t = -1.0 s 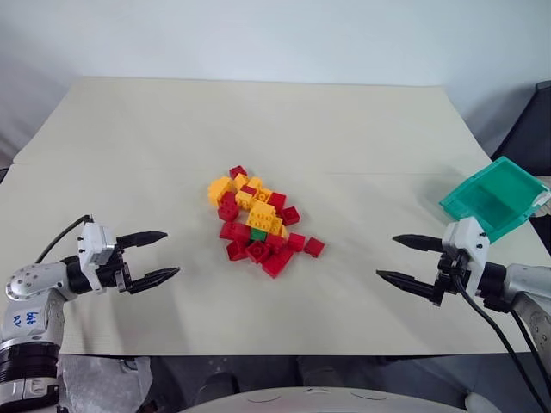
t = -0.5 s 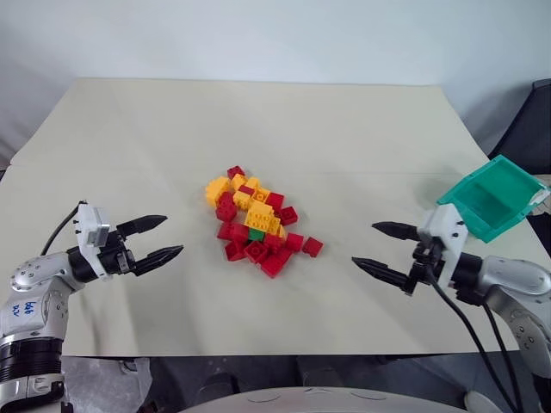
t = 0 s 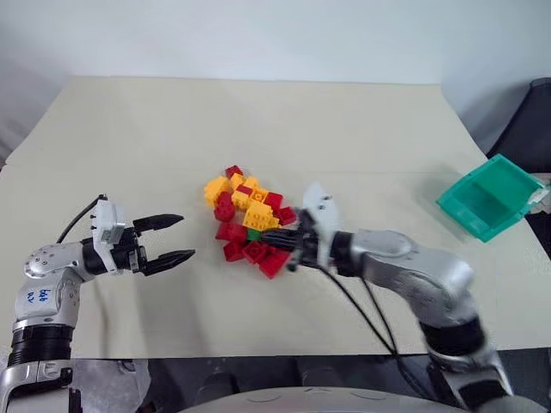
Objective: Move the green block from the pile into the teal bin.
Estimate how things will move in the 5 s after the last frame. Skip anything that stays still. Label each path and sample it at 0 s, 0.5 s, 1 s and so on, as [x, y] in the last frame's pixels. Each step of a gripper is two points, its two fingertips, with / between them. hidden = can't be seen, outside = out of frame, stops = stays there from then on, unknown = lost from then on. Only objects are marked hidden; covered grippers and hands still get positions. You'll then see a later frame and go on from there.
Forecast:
green block: [254, 233] [253, 233] [253, 233] [250, 232] [252, 232] [253, 232] [249, 232] [250, 231] [287, 211] [375, 159] [536, 176]
large yellow block: [259, 212] [268, 204] [282, 205] [283, 206] [286, 206] [287, 206] hidden hidden hidden [298, 205] [297, 205]
small yellow block: [256, 221] hidden hidden [316, 211] [318, 211] [319, 211] hidden hidden hidden [330, 211] [328, 210]
small yellow block: [273, 228] [272, 231] [271, 233] [268, 233] [271, 236] [272, 236] [269, 235] [269, 232] hidden [282, 234] [282, 234]
red block: [287, 215] hidden hidden hidden [303, 214] [304, 214] hidden hidden hidden [315, 214] [313, 213]
red block: [254, 251] [253, 253] [253, 255] [251, 256] [242, 268] [243, 268] [239, 268] [240, 268] [244, 266] [252, 265] [251, 265]
red block: [280, 256] [279, 256] [279, 256] [277, 256] [281, 256] [282, 256] [278, 256] [281, 266] [289, 279] [300, 278] [299, 276]
left gripper: [184, 218]/[195, 251] [186, 214]/[198, 249] [189, 212]/[201, 246] [193, 208]/[206, 242] [189, 212]/[201, 246] [178, 213]/[189, 248] [184, 215]/[195, 250] [186, 219]/[197, 256] [212, 211]/[222, 251] [279, 199]/[286, 240] [331, 182]/[340, 221]
right gripper: [261, 233]/[260, 237] [266, 211]/[266, 215] [278, 208]/[278, 211] [259, 231]/[259, 235] [309, 215]/[306, 225] [417, 223]/[408, 261] [299, 217]/[291, 248] [247, 225]/[243, 245] [281, 206]/[277, 219] [365, 153]/[358, 163] [531, 168]/[526, 183]

